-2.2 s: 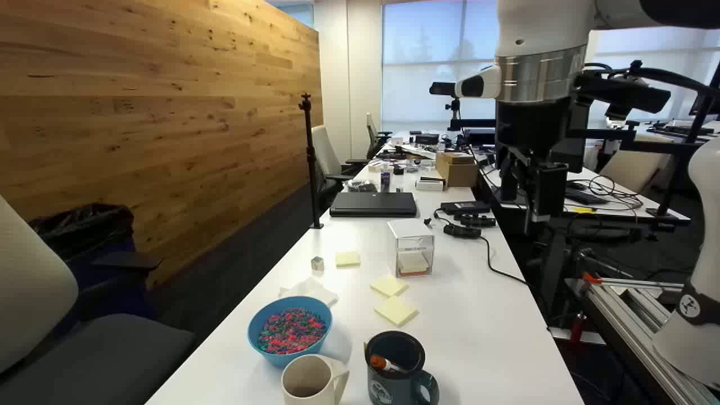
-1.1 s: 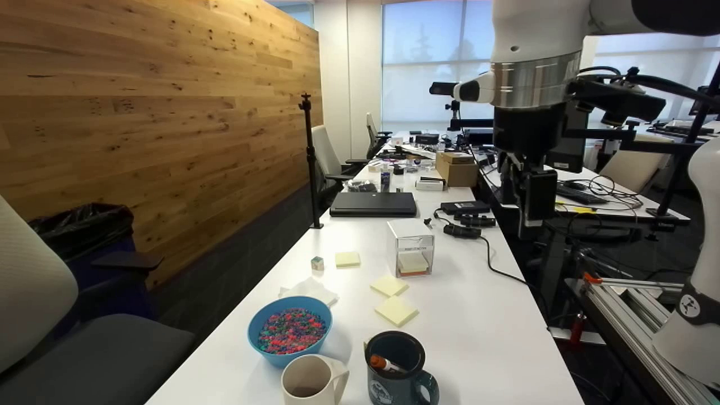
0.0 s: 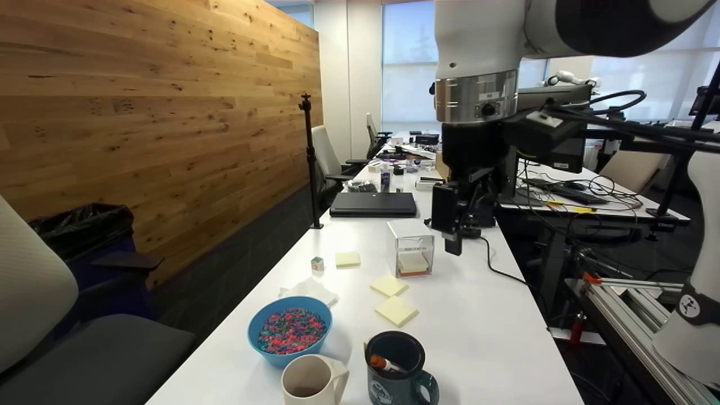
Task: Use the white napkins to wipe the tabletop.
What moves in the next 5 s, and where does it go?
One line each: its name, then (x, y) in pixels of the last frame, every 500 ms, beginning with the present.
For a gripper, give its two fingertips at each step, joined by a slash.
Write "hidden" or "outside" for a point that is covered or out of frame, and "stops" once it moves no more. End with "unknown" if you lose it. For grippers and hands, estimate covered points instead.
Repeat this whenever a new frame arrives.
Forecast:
gripper: (483, 224)/(453, 250) (466, 222)/(424, 237) (448, 232)/(405, 242) (429, 236)/(383, 242) (425, 242)/(380, 251) (391, 249)/(349, 258) (368, 245)/(327, 252) (356, 237)/(319, 243) (349, 237)/(313, 242) (354, 247)/(321, 259) (346, 259)/(315, 274)

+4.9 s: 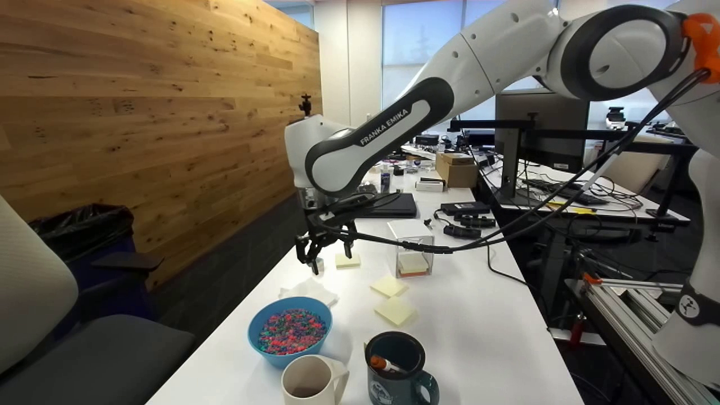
gripper: (349, 257)/(318, 272) (339, 261)/(309, 275) (335, 265)/(305, 279) (335, 269)/(305, 284) (337, 283)/(308, 300) (332, 282)/(302, 297) (330, 280)/(299, 293) (332, 289)/(302, 303) (330, 291)/(300, 304) (325, 295)/(306, 304) (318, 300)/(315, 302)

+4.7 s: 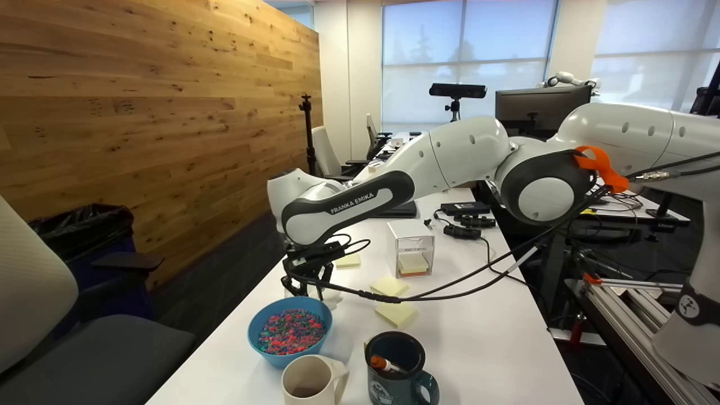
white napkins: (312, 294) (315, 293) (313, 292) (312, 292) (312, 292) (315, 292) (318, 291) (320, 288) (324, 289) stops
gripper: (322, 298)/(310, 303) (317, 300)/(316, 300) (318, 288)/(303, 294) (323, 280)/(293, 291) (328, 289)/(298, 301) (327, 293)/(304, 302) (318, 296)/(311, 299) (315, 296)/(315, 296) (317, 290)/(316, 290) stops

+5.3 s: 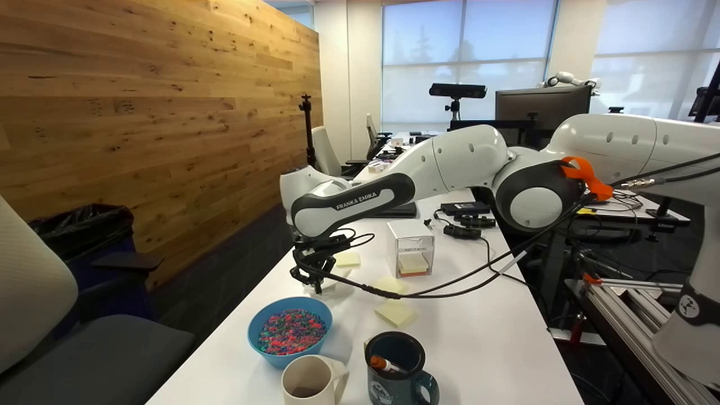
white napkins: (327, 288) (325, 288) (323, 289) (323, 290) (324, 292) (324, 294) (327, 296) (330, 295) (342, 295) (352, 299) (351, 302)
gripper: (319, 291)/(319, 291) (319, 291)/(319, 292) (319, 292)/(319, 292) (323, 291)/(323, 292) (325, 294)/(325, 295) (324, 298)/(324, 299) (331, 297)/(331, 297) (342, 295)/(342, 295) (361, 297)/(361, 298) (380, 301)/(380, 301) (366, 303)/(365, 303)

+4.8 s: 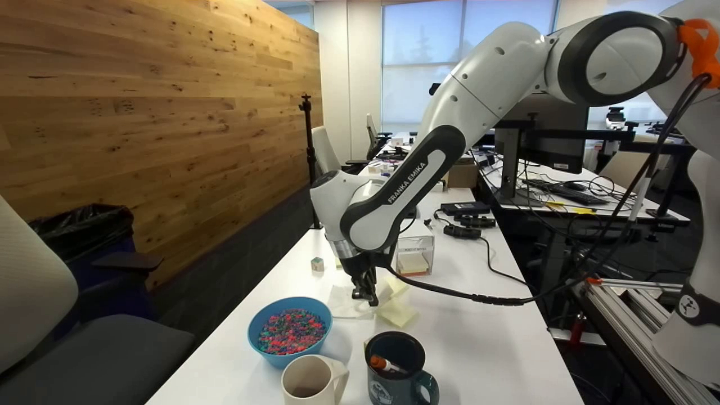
white napkins: (354, 301) (347, 302) (341, 296) (335, 290) (333, 294) (335, 299) (346, 302) (356, 305) (355, 302) (348, 297) (341, 291)
gripper: (375, 303)/(375, 303) (358, 303)/(358, 303) (355, 296)/(354, 296) (351, 283)/(351, 283) (346, 291)/(346, 291) (344, 298)/(344, 298) (353, 301)/(353, 301) (366, 304)/(366, 304) (361, 300)/(361, 300) (357, 285)/(356, 285) (353, 285)/(353, 286)

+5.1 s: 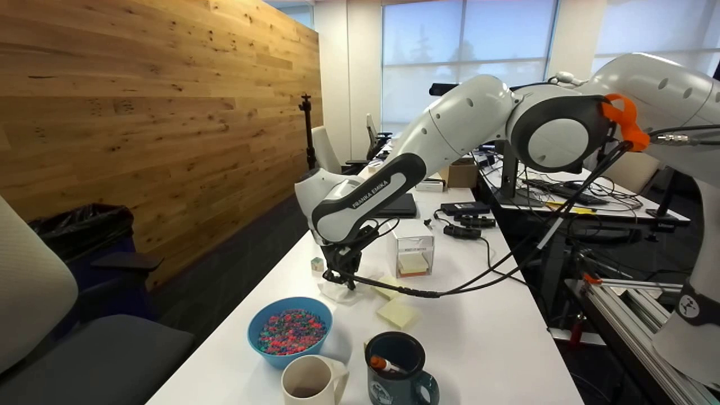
white napkins: (340, 290) (343, 301) (350, 305) (348, 302) (339, 296) (333, 299) stops
gripper: (353, 287)/(352, 287) (353, 296)/(353, 297) (361, 300)/(361, 301) (360, 297)/(359, 297) (352, 291)/(352, 291) (348, 294)/(348, 294) (345, 298)/(345, 298) (354, 289)/(344, 300) (360, 277)/(339, 298) (360, 270)/(337, 291) (362, 264)/(339, 286)

